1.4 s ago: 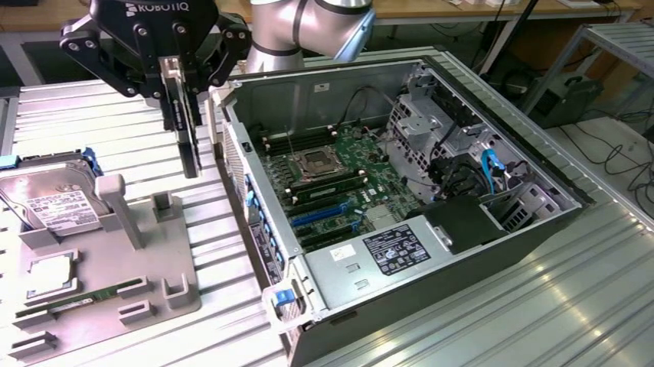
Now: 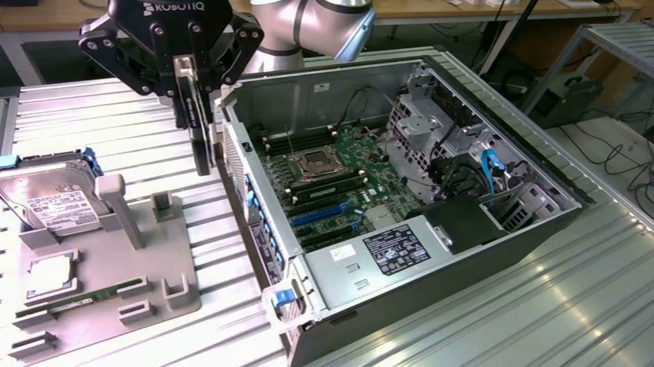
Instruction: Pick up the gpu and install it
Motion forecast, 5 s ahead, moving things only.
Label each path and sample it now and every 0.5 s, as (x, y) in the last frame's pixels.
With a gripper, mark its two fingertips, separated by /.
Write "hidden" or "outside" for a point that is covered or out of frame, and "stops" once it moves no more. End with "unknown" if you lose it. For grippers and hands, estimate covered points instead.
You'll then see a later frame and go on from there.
graphics card with black fan: (198, 120) (203, 120) (207, 119) (212, 119) (217, 118) (222, 117) (227, 117) (232, 116) (236, 115) (241, 115) (245, 114)
gripper: (206, 120)/(187, 123) (210, 120)/(191, 123) (214, 119)/(195, 122) (218, 118)/(199, 121) (222, 118)/(204, 121) (228, 117)/(210, 120) (232, 116)/(214, 119) (236, 116)/(219, 118) (241, 115)/(223, 117) (245, 114)/(227, 117) (249, 114)/(232, 116)

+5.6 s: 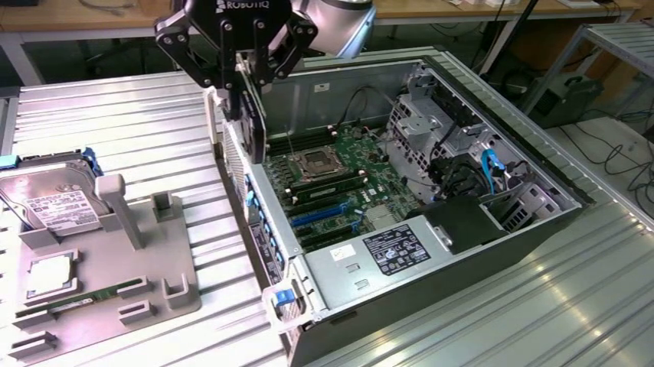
graphics card with black fan: (251, 112) (256, 111) (262, 111) (267, 110) (271, 109) (276, 109) (281, 108) (286, 107) (291, 106) (297, 105) (302, 104)
gripper: (254, 113)/(238, 115) (259, 112)/(242, 115) (263, 111)/(246, 114) (267, 111)/(251, 113) (271, 110)/(255, 113) (276, 109)/(260, 112) (281, 109)/(265, 111) (286, 108)/(270, 110) (291, 107)/(275, 109) (295, 106)/(280, 109) (300, 106)/(285, 108)

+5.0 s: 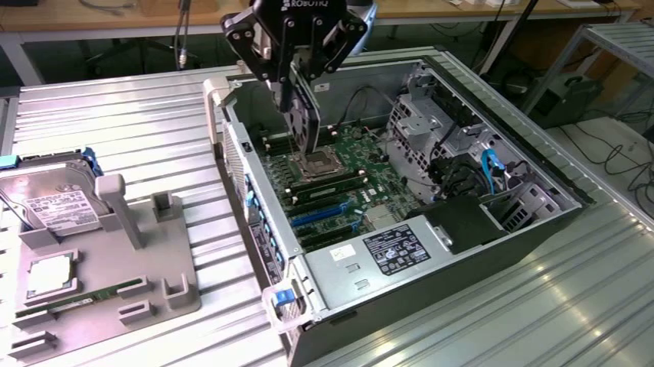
graphics card with black fan: (302, 104) (310, 103) (315, 103) (320, 102) (324, 101) (329, 100) (333, 99) (334, 97) (337, 95) (349, 91) (362, 87)
gripper: (300, 106)/(285, 108) (305, 105)/(290, 107) (314, 104)/(299, 106) (317, 103)/(303, 105) (322, 103)/(308, 105) (327, 101)/(313, 104) (329, 101)/(315, 103) (329, 100)/(315, 102) (331, 97)/(318, 99) (342, 93)/(329, 95) (353, 89)/(340, 91)

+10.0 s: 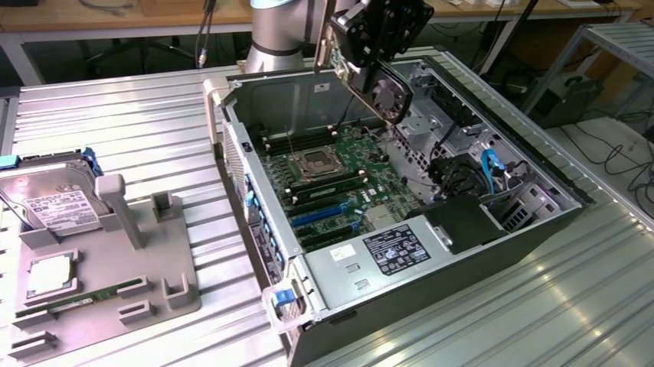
graphics card with black fan: (370, 82) (368, 80) (367, 79) (365, 79) (364, 78) (363, 77) stops

